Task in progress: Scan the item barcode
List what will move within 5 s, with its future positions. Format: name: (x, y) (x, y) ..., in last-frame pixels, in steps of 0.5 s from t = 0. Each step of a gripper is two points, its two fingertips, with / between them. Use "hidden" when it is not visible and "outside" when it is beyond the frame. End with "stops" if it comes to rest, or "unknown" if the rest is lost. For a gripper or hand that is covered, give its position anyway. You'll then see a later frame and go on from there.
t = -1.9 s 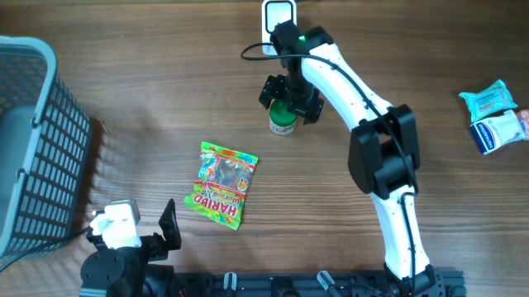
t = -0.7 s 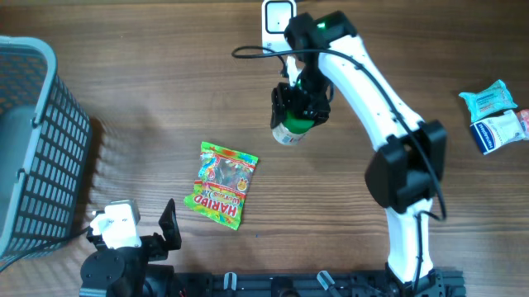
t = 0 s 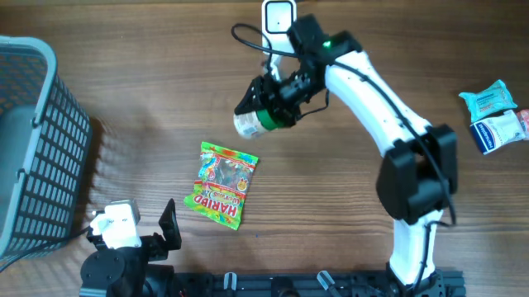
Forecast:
white bottle with green cap: (257, 121) (260, 141) (261, 143) (268, 114) (279, 55) hidden hidden hidden (467, 116) stops
robot's right gripper: (237, 116)/(255, 128) (242, 134)/(258, 151) (243, 137)/(259, 155) (248, 133)/(264, 148) (268, 19)/(292, 21) outside (353, 35)/(381, 35) (448, 99)/(473, 114) (410, 75)/(444, 101) (244, 138)/(284, 153) (207, 169)/(243, 184)

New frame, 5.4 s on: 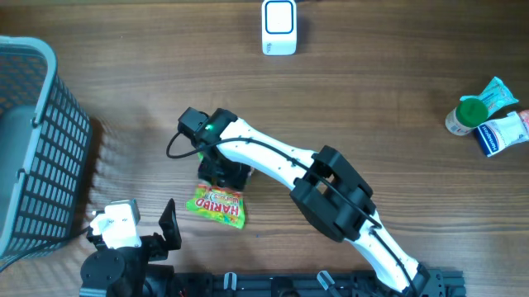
green Haribo candy bag: (220, 188) (226, 171) (223, 125) (191, 93) (188, 81) (188, 82) (209, 88) (224, 77) (227, 40) (244, 14) (249, 12)
robot's right gripper: (215, 182)/(236, 189) (225, 168)/(226, 168) (218, 120)/(217, 120) (189, 95)/(189, 94) (188, 87)/(188, 86) (188, 87)/(188, 86) (219, 85)/(219, 85) (229, 83)/(229, 84) (237, 40)/(237, 41) (262, 3)/(262, 4) (261, 12)/(261, 13)

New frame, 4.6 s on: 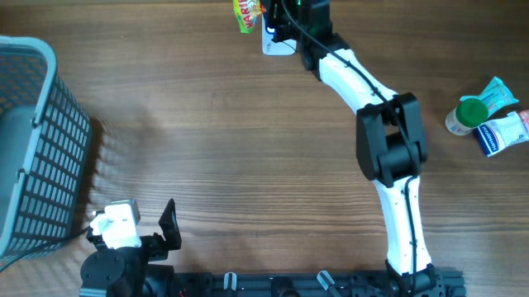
green Haribo candy bag: (249, 9) (250, 13) (282, 34) (408, 96) (511, 147) (520, 155) (509, 167) stops
robot's right gripper: (260, 3)/(260, 4) (262, 5)/(262, 6) (305, 27)/(305, 28) (480, 60)/(481, 61) outside outside outside (489, 47)/(518, 79) (418, 70)/(465, 88) (412, 48)/(468, 43) (465, 100)/outside

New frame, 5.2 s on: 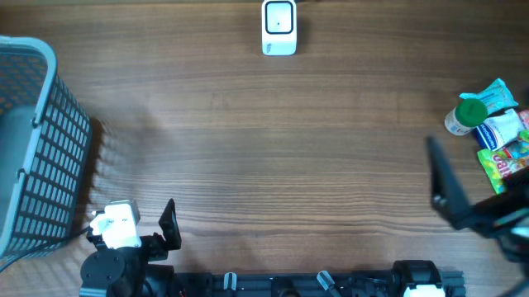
robot's left gripper: (122, 207)/(170, 203) (122, 207)/(170, 203) (122, 207)/(170, 203) (122, 207)/(170, 203) (122, 207)/(170, 203) (111, 162)/(163, 160) (128, 153)/(173, 148) (133, 161)/(176, 154) stops
robot's right gripper: (429, 130)/(522, 85) (377, 169)/(438, 141) (359, 163)/(406, 140) (355, 165)/(399, 147) stops

